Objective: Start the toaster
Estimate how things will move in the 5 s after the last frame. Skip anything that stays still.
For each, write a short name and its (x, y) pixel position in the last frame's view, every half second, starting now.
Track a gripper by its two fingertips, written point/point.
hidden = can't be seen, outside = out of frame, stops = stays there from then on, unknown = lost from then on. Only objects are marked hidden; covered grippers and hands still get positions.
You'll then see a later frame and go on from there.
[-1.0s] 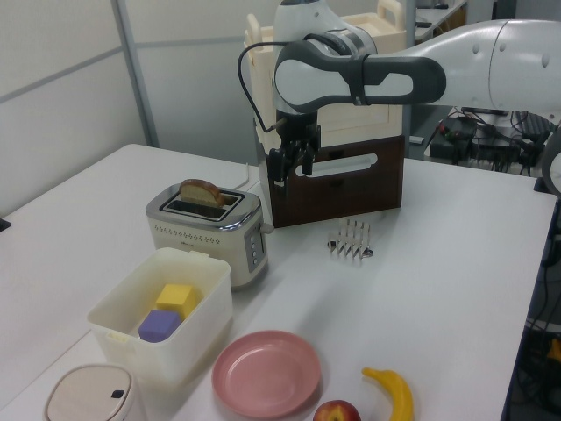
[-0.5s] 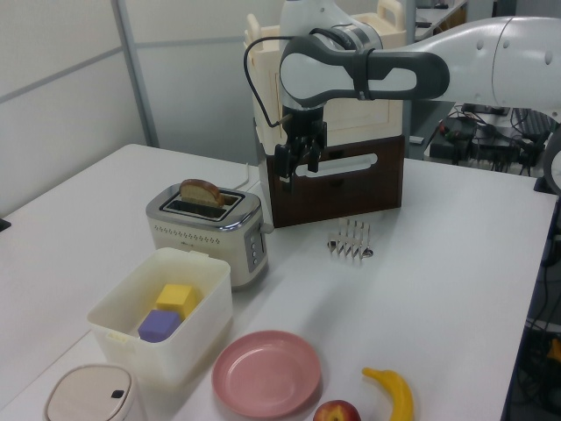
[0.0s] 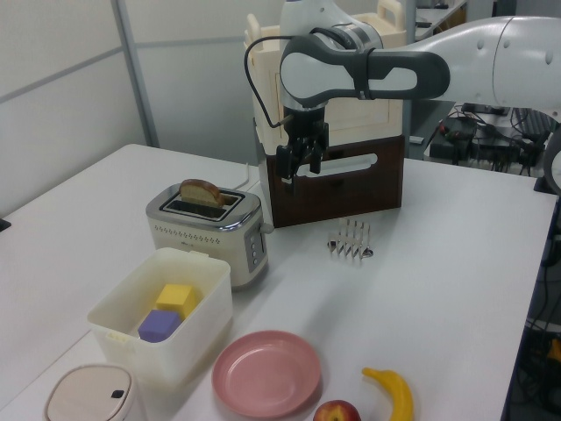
toaster lever: (267, 228) (267, 228) (267, 228) (267, 228) (267, 228) (267, 228) (267, 228) (267, 228) (268, 230) (268, 238) (271, 249)
slice of bread: (202, 198) (202, 198) (202, 198) (202, 198) (202, 198) (202, 198) (202, 198) (202, 198) (202, 200) (203, 205) (210, 208)
gripper: (314, 173)/(290, 191) (314, 173)/(290, 191) (312, 173)/(292, 192) (309, 180)/(296, 193) (305, 190)/(304, 190) (309, 189)/(309, 189) (298, 189)/(297, 189) (280, 204)/(280, 204) (271, 220)/(271, 220) (270, 231)/(270, 231) (272, 245)/(272, 245)

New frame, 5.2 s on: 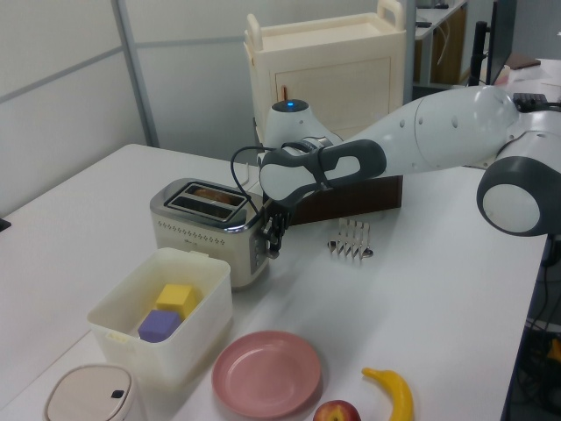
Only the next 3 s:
toaster lever: (272, 253) (272, 253) (271, 252) (269, 244) (268, 232) stops
slice of bread: (212, 209) (212, 209) (209, 210) (205, 207) (202, 201) stops
gripper: (274, 249)/(274, 249) (274, 249)/(274, 249) (272, 246)/(271, 246) (272, 242)/(270, 244) (275, 208)/(269, 215) (290, 182)/(279, 192) (304, 168)/(285, 187)

